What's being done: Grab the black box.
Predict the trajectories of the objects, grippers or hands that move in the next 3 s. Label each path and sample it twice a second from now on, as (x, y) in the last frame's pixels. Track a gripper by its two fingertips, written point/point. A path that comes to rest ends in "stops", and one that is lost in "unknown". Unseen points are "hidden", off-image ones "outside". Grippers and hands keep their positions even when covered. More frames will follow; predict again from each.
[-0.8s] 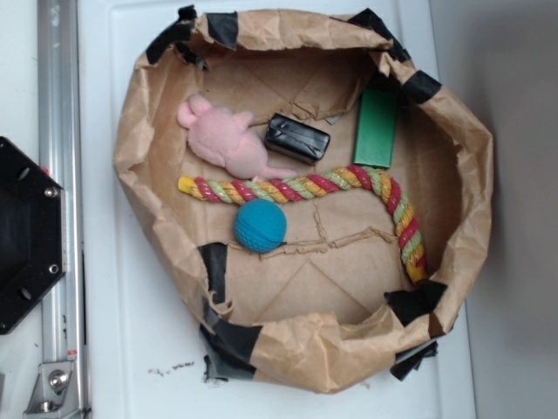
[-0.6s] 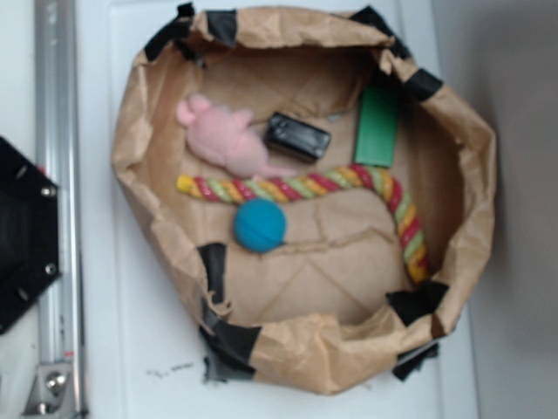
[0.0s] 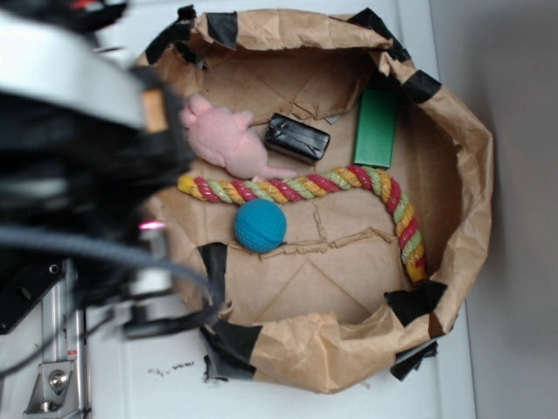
black robot gripper: (131, 231)/(135, 127) (222, 206)/(233, 109) (271, 175)/(290, 87) (277, 164)/(299, 85) (296, 168)/(316, 98) (307, 165)/(323, 109) (318, 161)/(329, 120)

